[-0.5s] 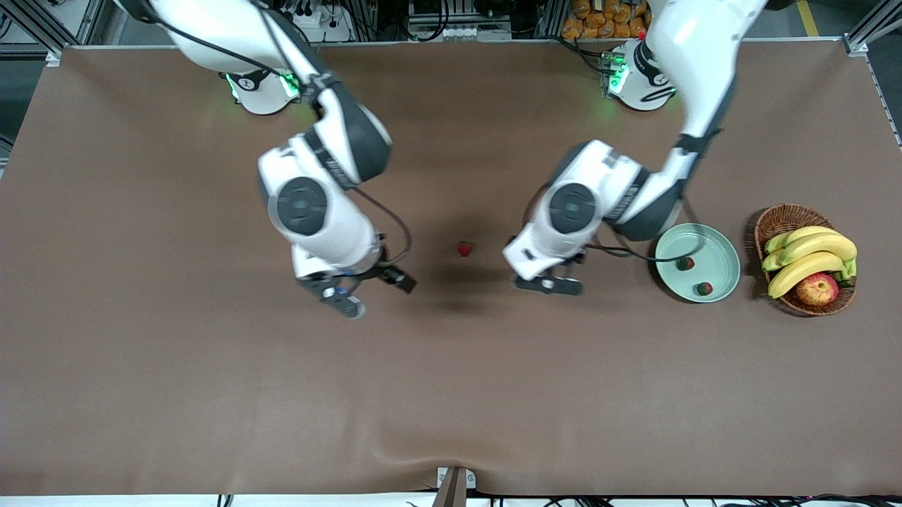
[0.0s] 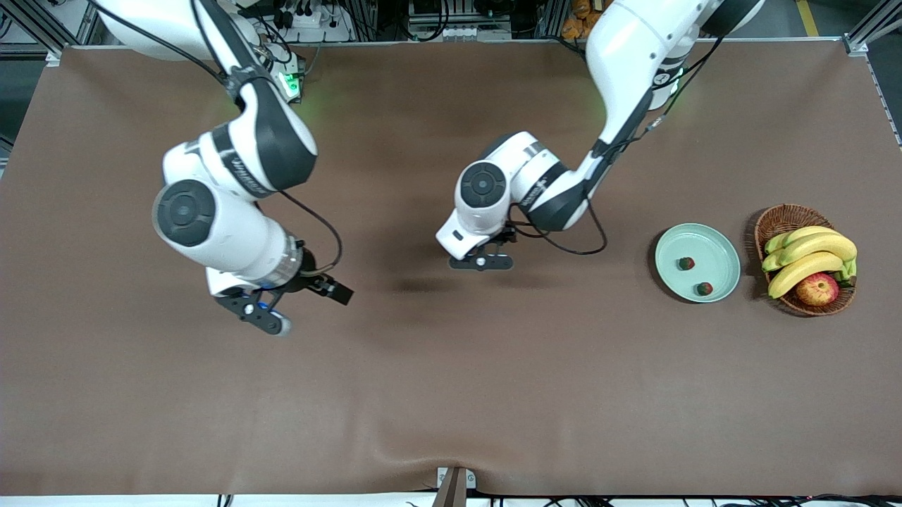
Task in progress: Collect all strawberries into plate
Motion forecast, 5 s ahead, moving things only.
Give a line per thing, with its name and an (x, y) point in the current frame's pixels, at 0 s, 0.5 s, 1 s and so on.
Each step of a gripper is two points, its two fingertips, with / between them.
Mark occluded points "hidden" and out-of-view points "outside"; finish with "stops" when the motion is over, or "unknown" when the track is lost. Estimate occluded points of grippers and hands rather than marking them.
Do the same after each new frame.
robot's left gripper: (459, 241)/(497, 241) (448, 248)/(484, 246) (442, 248)/(477, 247) (444, 251)/(477, 250) (454, 253)/(467, 252) (464, 253)/(476, 253) (524, 284)/(538, 280) (625, 300)/(638, 292) (693, 283)/(704, 274) (706, 261)/(717, 253) (696, 263)/(714, 251)
robot's right gripper: (306, 276)/(345, 296) (235, 276)/(278, 290) (148, 273)/(193, 278) (71, 227)/(121, 227) (51, 177)/(106, 177) (54, 177)/(111, 178) (54, 178)/(111, 179) (55, 178)/(113, 179) (68, 179)/(126, 178) (79, 179)/(137, 177) (76, 179)/(134, 177)

